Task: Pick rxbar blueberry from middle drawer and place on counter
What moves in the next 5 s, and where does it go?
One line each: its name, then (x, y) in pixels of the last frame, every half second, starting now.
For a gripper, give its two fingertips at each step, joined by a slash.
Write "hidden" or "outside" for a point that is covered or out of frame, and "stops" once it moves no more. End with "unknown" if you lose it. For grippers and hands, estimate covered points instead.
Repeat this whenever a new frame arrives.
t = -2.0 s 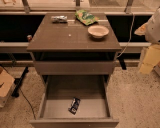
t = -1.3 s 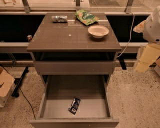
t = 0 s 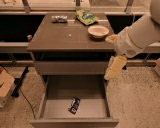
robot gripper with yellow fingers: (106, 40)/(106, 79) (101, 46)/(101, 82) (99, 48)/(100, 83) (95, 51)/(97, 86) (89, 56)/(91, 90) (86, 62)/(87, 94) (83, 68)/(83, 98) (81, 71)/(81, 100) (78, 75)/(77, 104) (76, 79)/(74, 106) (74, 82)/(72, 108)

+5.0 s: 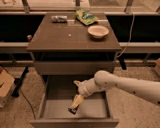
robot gripper with yellow fingers: (74, 82)/(72, 108) (73, 83)/(71, 109) (72, 84)/(70, 109) (72, 86)/(70, 110) (72, 89)/(69, 112) (73, 93)/(69, 114) (74, 95)/(70, 116) (75, 97)/(69, 112) (74, 98)/(70, 108) (74, 98)/(71, 107) (74, 98)/(71, 107)

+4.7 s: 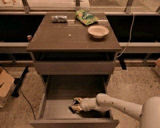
robot gripper with yellow fingers: (74, 98)/(71, 107) (74, 98)/(71, 107) (74, 98)/(71, 107) (74, 98)/(71, 107) (74, 98)/(71, 107) (74, 99)/(71, 112) (73, 100)/(70, 117) (75, 98)/(71, 117) (76, 97)/(71, 117) (75, 98)/(71, 115) (73, 100)/(70, 111)

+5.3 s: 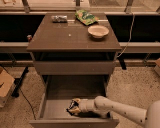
dark blue rxbar: (72, 108) (70, 107) (68, 105) (68, 101) (68, 94) (66, 85) (59, 75) (61, 73) (65, 66) (67, 57) (66, 46)
robot gripper with yellow fingers: (72, 100)/(68, 111) (68, 99)/(65, 108) (66, 98)/(64, 106) (65, 95)/(64, 102) (65, 88)/(64, 94) (63, 80)/(61, 86) (56, 70)/(54, 77) (58, 68)/(56, 75) (62, 60)/(60, 67) (64, 51)/(62, 58) (64, 40)/(62, 47)

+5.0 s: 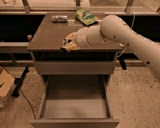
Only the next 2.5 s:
dark blue rxbar: (66, 46) (64, 40) (62, 37) (61, 37) (60, 36) (60, 35)
robot gripper with yellow fingers: (64, 40)/(62, 47) (62, 34)/(60, 41) (60, 30)/(58, 37) (58, 31)/(56, 37) (59, 29)/(57, 41) (59, 27)/(57, 44)

